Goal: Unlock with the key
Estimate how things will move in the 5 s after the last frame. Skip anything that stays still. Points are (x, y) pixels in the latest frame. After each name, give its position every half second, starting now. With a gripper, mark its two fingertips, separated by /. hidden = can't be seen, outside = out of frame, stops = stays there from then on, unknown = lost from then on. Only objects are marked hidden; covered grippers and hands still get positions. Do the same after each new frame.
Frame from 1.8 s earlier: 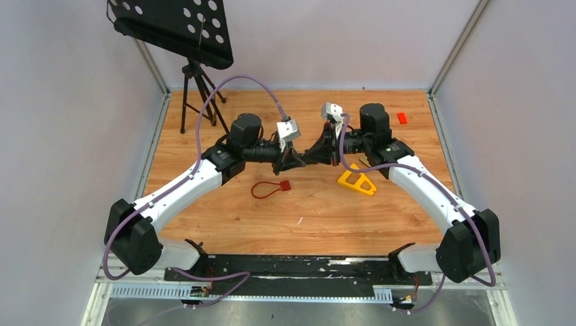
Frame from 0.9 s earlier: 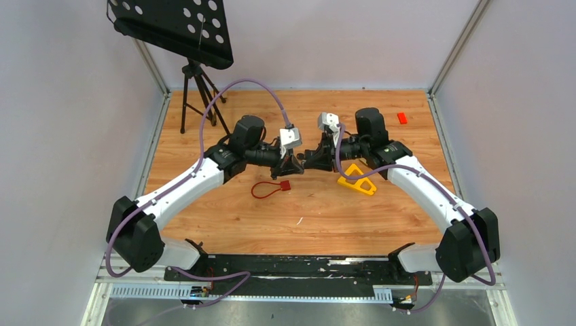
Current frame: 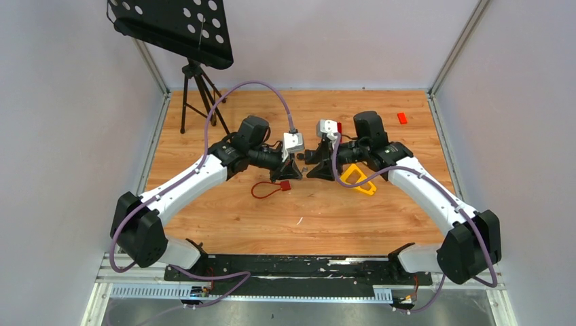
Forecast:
robot's left gripper: (302, 178)/(302, 178) (303, 180)/(303, 180) (299, 167)/(300, 176) (299, 166)/(300, 171) (302, 171)/(302, 172) (301, 171)/(302, 174) (301, 172)/(301, 174) (302, 172)/(303, 178) (302, 175)/(302, 176) stops

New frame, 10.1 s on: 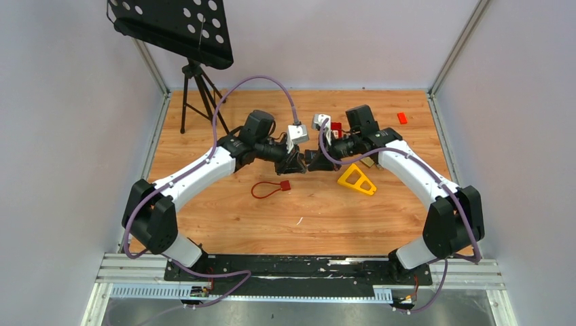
small silver key: (307, 169) (307, 170) hidden hidden hidden hidden hidden (312, 176) (313, 193) stops
robot's left gripper: (306, 170)/(306, 171) (306, 171)/(306, 171) (306, 171)/(307, 172) (308, 170)/(308, 172) (309, 171)/(309, 171) (309, 178)/(309, 178) (309, 178)/(309, 178) (297, 168)/(300, 182) (292, 169)/(297, 185) (297, 178)/(302, 192) (291, 178)/(296, 194)
robot's right gripper: (308, 168)/(309, 168) (308, 170)/(308, 169) (308, 169)/(309, 169) (309, 168)/(309, 167) (308, 169)/(309, 163) (308, 168)/(309, 162) (308, 173)/(309, 169) (313, 169)/(314, 169) (311, 187)/(317, 184) (316, 181)/(322, 177) (312, 192)/(316, 188)

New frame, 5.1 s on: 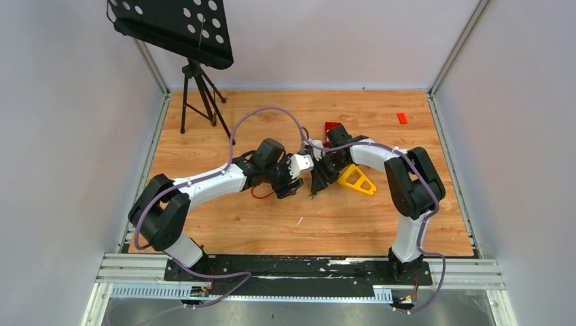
small silver key: (312, 195) (314, 184) (315, 176) stops
robot's left gripper: (291, 178)/(296, 193) (291, 179)/(296, 194) (307, 165)/(310, 181) (314, 173)/(313, 187) (317, 175)/(316, 182) stops
robot's right gripper: (312, 192)/(316, 188) (314, 190)/(314, 189) (315, 169)/(315, 169) stops

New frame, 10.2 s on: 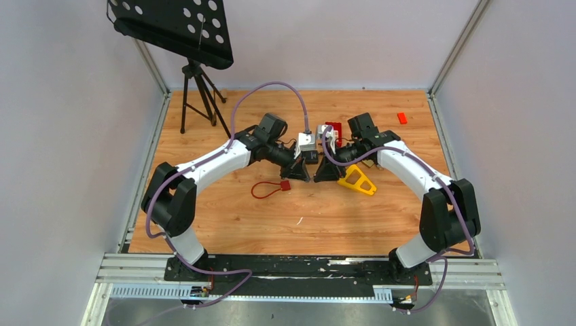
small silver key: (312, 179) (315, 177) (315, 178) (314, 180) (312, 179) (312, 177) (318, 170) (328, 160) stops
robot's left gripper: (310, 181)/(310, 181) (309, 181)/(309, 181) (310, 181)/(310, 181) (310, 181)/(310, 181) (309, 182)/(309, 182) (308, 179)/(308, 180) (297, 160)/(299, 167) (283, 165)/(287, 178) (282, 181)/(287, 196) (286, 184)/(288, 191) (290, 183)/(290, 191)
robot's right gripper: (314, 180)/(314, 178) (319, 177)/(320, 170) (319, 179)/(319, 174) (315, 181)/(315, 178) (314, 177)/(314, 177) (314, 177)/(314, 177) (322, 169)/(322, 168) (331, 161)/(331, 160) stops

